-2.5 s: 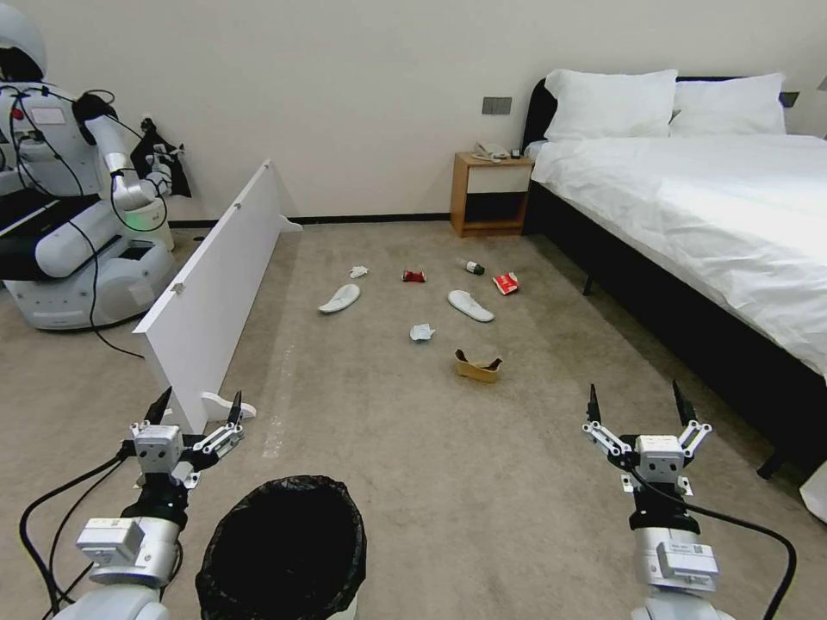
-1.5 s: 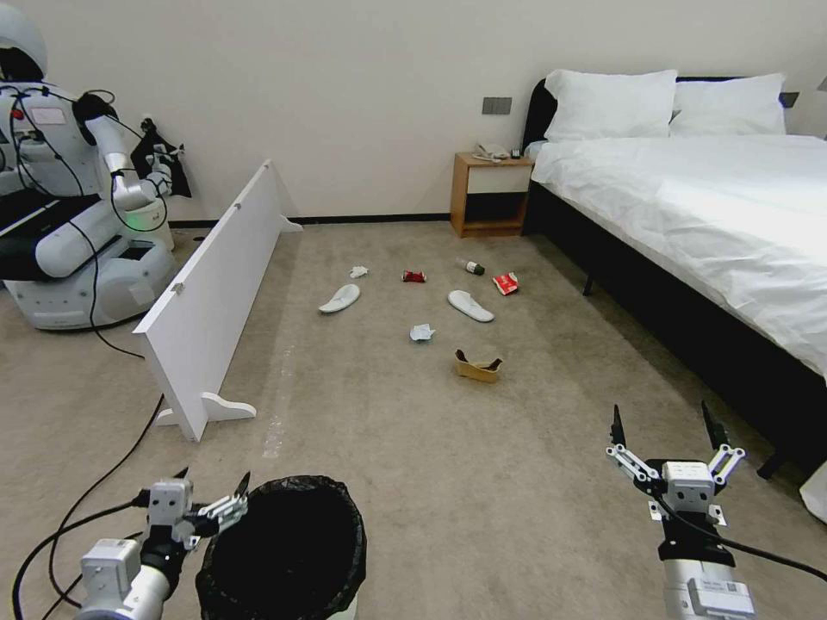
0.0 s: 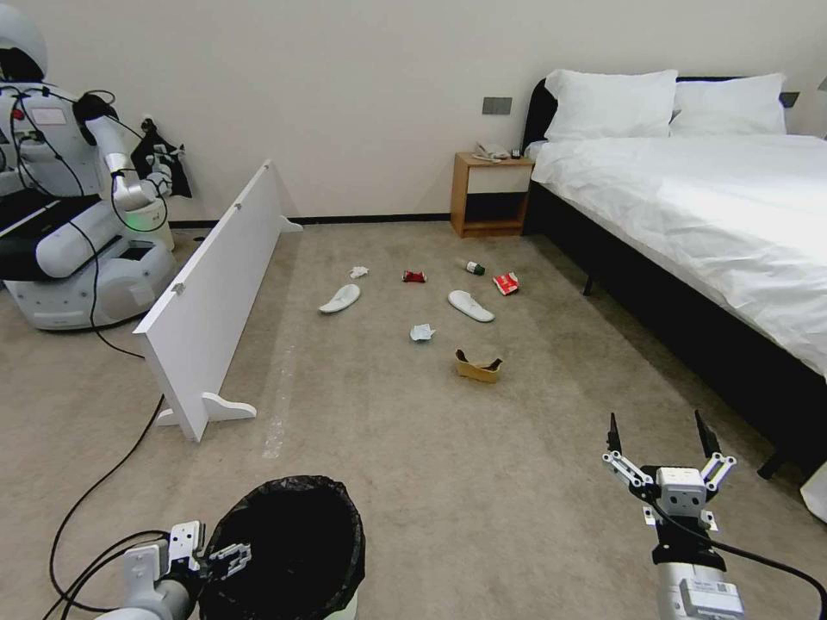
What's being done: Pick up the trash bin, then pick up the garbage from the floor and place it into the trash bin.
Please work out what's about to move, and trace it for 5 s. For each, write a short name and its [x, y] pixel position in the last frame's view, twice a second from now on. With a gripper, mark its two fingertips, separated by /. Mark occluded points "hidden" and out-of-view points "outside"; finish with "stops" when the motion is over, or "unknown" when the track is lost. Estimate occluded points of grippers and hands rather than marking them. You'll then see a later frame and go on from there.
trash bin with black liner: [282, 557] [284, 557] [286, 558] [284, 528] [282, 482] [279, 487] stops
brown paper food container: [478, 368] [479, 369] [479, 369] [478, 368] [478, 368] [477, 371] [480, 384] [485, 399] [492, 422] [500, 459] [512, 509]
crumpled pale blue face mask: [421, 332] [423, 333] [424, 333] [421, 332] [421, 332] [421, 335] [422, 345] [423, 356] [425, 374] [426, 402] [429, 437]
robot's left gripper: [196, 555]/[250, 544] [223, 554]/[243, 550] [231, 556]/[236, 555] [220, 500]/[222, 500] [214, 457]/[216, 456] [211, 461]/[213, 460] stops
robot's right gripper: [698, 420]/[614, 420] [703, 421]/[617, 420] [705, 420]/[619, 420] [693, 450]/[613, 448] [659, 480]/[588, 486] [633, 500]/[565, 508] stops

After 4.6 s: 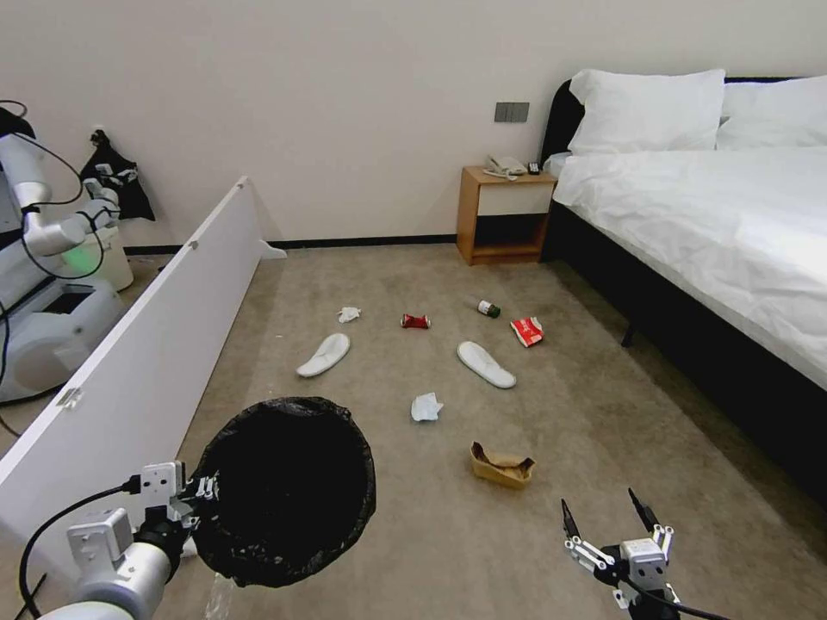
trash bin with black liner: [283, 491] [282, 492] [276, 499] [270, 505] [265, 509] [262, 510] [260, 515] stops
brown paper food container: [501, 468] [514, 519] [518, 535] [522, 550] [525, 559] [525, 559] [525, 559] [525, 559] [524, 559] [522, 558] [516, 554]
crumpled pale blue face mask: [426, 408] [429, 444] [430, 456] [430, 467] [430, 474] stops
robot's left gripper: [215, 465]/[217, 465] [213, 465]/[216, 465] [213, 466]/[215, 466] [207, 474]/[210, 474] [192, 483]/[195, 483] [186, 483]/[189, 482] [183, 491]/[186, 491] stops
robot's right gripper: [632, 498]/[565, 507] [631, 497]/[564, 506] [636, 498]/[569, 508] [636, 510]/[572, 526] [606, 537]/[556, 568] [590, 559]/[554, 603] [566, 543]/[532, 585] [552, 555]/[519, 594] [550, 552]/[517, 589] [542, 539]/[512, 570] [510, 538]/[498, 550]

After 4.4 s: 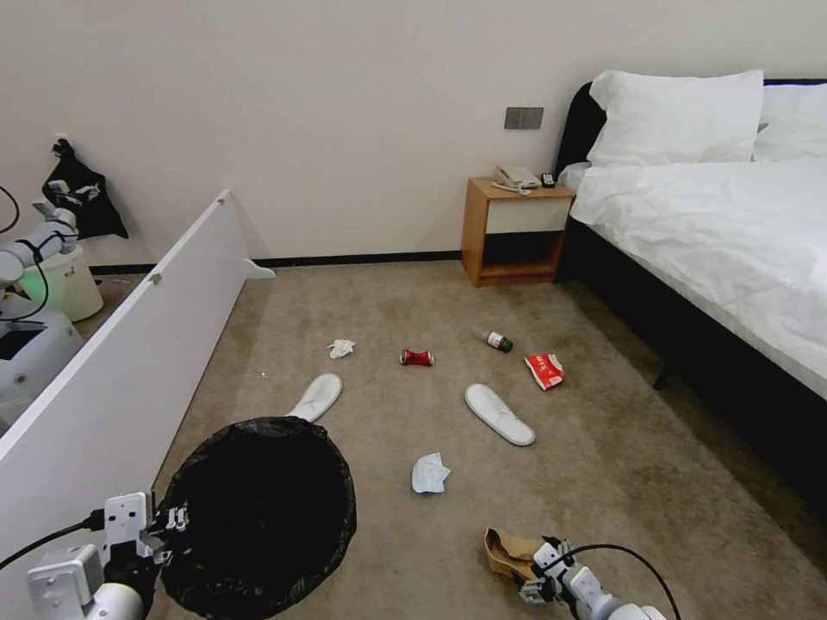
trash bin with black liner: [257, 518] [259, 518] [260, 519] [264, 520] [272, 520] [282, 527] [288, 539] [288, 539] [289, 536] [289, 532] [288, 527]
brown paper food container: [523, 559] [517, 555] [511, 550] [516, 528] [535, 479] [512, 419] [451, 397] [374, 381] [321, 429] [274, 493] [291, 553]
robot's left gripper: [181, 495]/[184, 495] [182, 497]/[185, 496] [183, 496]/[185, 495] [187, 495]/[190, 494] [197, 494]/[199, 493] [210, 497]/[213, 496] [219, 515]/[221, 515] [216, 520]/[219, 519] [221, 514]/[224, 513] [221, 510]/[223, 509] [220, 504]/[222, 504]
robot's right gripper: [547, 541]/[515, 575] [516, 534]/[500, 550] [498, 551]/[498, 551] [510, 548]/[510, 548] [534, 501]/[534, 501] [524, 426]/[524, 426] [473, 406]/[473, 407] [419, 372]/[419, 373] [326, 426]/[326, 426] [291, 494]/[291, 495] [302, 487]/[291, 521]

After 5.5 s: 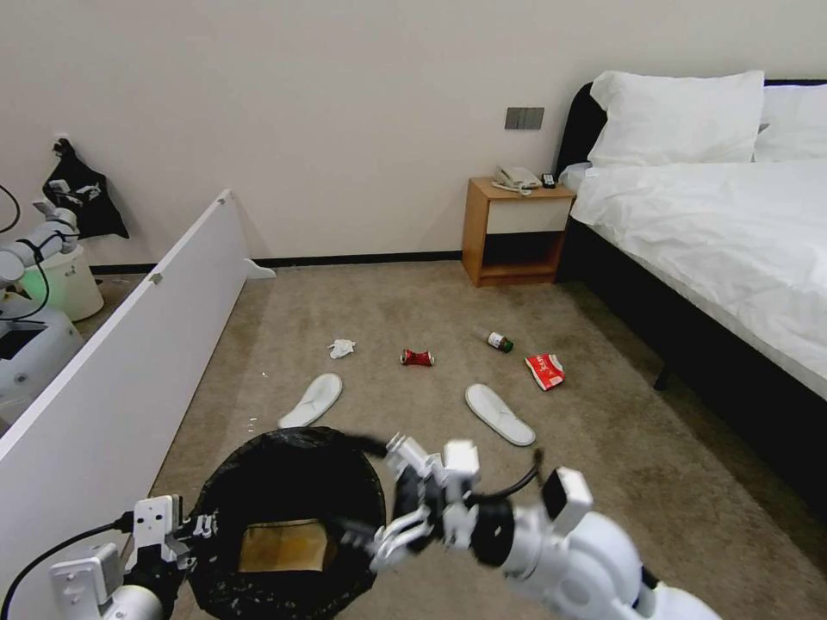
trash bin with black liner: [286, 524] [264, 514] [252, 517] [242, 526] [218, 527] [216, 537] [213, 544] [213, 538] stops
brown paper food container: [286, 546] [264, 528] [253, 531] [242, 545] [224, 549] [221, 560] [218, 568] [217, 561] stops
crumpled pale blue face mask: hidden [430, 474] [430, 474] [430, 474] [430, 474] [430, 481] [430, 491] [431, 512] [433, 536] [433, 541] [433, 544]
robot's left gripper: [213, 503]/[216, 502] [190, 487]/[192, 487] [178, 490]/[181, 490] [168, 508]/[171, 507] [145, 516]/[147, 516] [137, 531]/[140, 530] [140, 543]/[143, 542] [139, 535]/[142, 534] [131, 530]/[134, 529] stops
robot's right gripper: [343, 440]/[319, 518] [529, 384]/[481, 410] [615, 459]/[556, 468] [613, 494]/[555, 501] [600, 503]/[544, 512] [599, 503]/[543, 512] [597, 501]/[542, 510] [596, 501]/[541, 510] [595, 502]/[540, 513] stops

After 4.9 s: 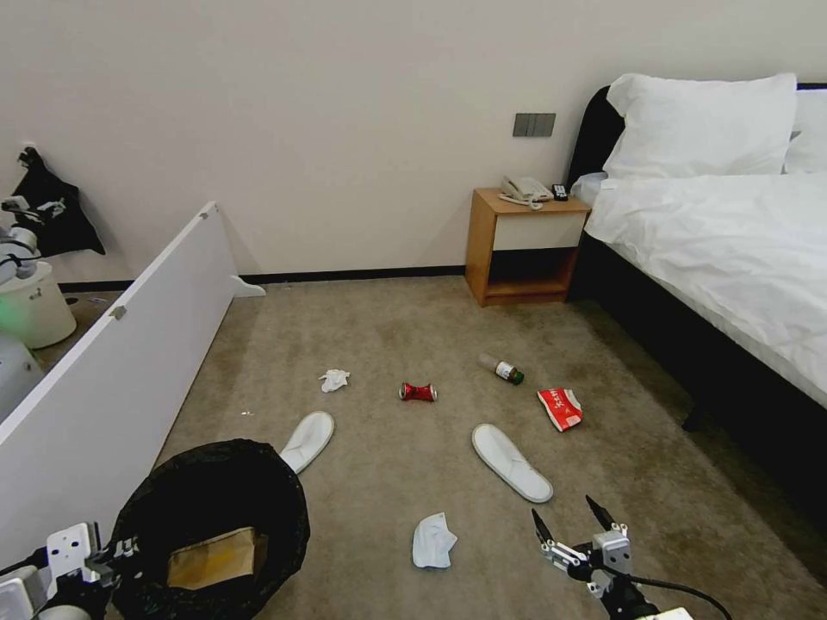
trash bin with black liner: [211, 535] [212, 535] [212, 535] [210, 540] [212, 544] [219, 548] stops
brown paper food container: [216, 558] [217, 558] [217, 558] [215, 566] [218, 569] [224, 573] stops
crumpled pale blue face mask: [433, 541] [434, 555] [435, 572] [435, 572] [435, 572] [435, 572] [435, 572] [436, 572] [437, 572] [439, 572] [443, 560]
robot's left gripper: [132, 532]/[134, 531] [134, 532]/[137, 531] [134, 532]/[136, 531] [131, 542]/[133, 541] [133, 543]/[136, 542] [138, 544]/[141, 543] stops
robot's right gripper: [589, 503]/[535, 516] [590, 505]/[536, 518] [588, 504]/[534, 517] [546, 529]/[495, 536] [470, 544]/[425, 551] [457, 559]/[412, 568] [466, 568]/[422, 574] [462, 563]/[419, 569] [452, 564]/[418, 569] [442, 569]/[431, 571] [436, 567]/[436, 567]

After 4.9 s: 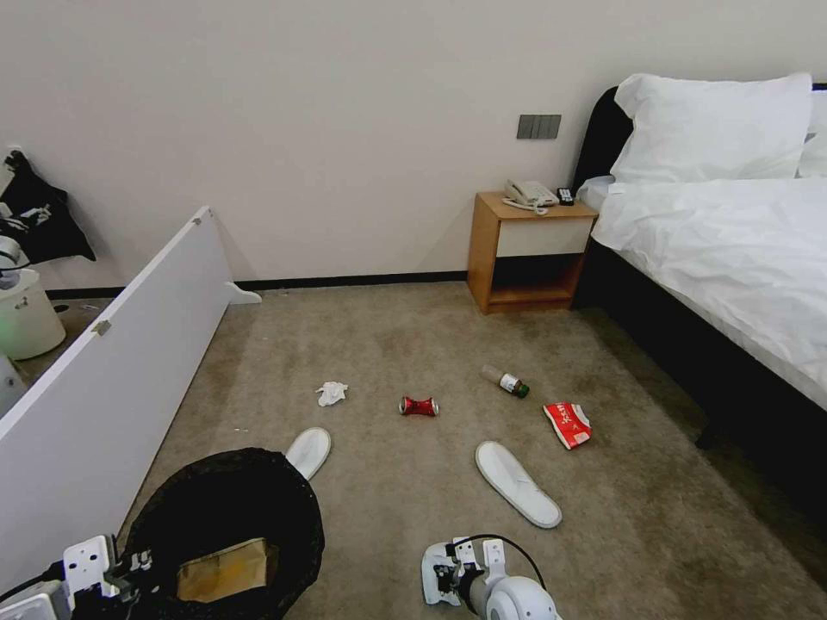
trash bin with black liner: [221, 546] [238, 542] [238, 546] [240, 546] [250, 536] [253, 537] [255, 537] [254, 537] [252, 537] [256, 536] [264, 535]
brown paper food container: [226, 571] [240, 568] [241, 570] [245, 569] [258, 558] [260, 559] [263, 559] [262, 559] [260, 559] [266, 558] [274, 557]
crumpled pale blue face mask: [442, 575] [447, 502] [319, 432] [219, 394] [229, 472] [245, 486] [262, 501] [281, 499] [301, 493] [311, 499] [315, 505]
robot's left gripper: [143, 545]/[146, 544] [161, 539]/[163, 538] [165, 542]/[168, 541] [161, 545]/[163, 543] [173, 535]/[176, 534] [172, 524]/[175, 523] [179, 531]/[182, 530] [182, 536]/[185, 535] [176, 533]/[179, 532] [178, 530]/[181, 529] [191, 532]/[193, 531]
robot's right gripper: [437, 571]/[437, 571] [443, 496]/[443, 496] [348, 375]/[348, 376] [201, 414]/[200, 414] [239, 486]/[239, 487] [269, 510]/[269, 510] [262, 507]/[248, 527] [277, 495]/[242, 548] [308, 488]/[269, 544] [326, 485]/[288, 537] [307, 495]/[269, 549]

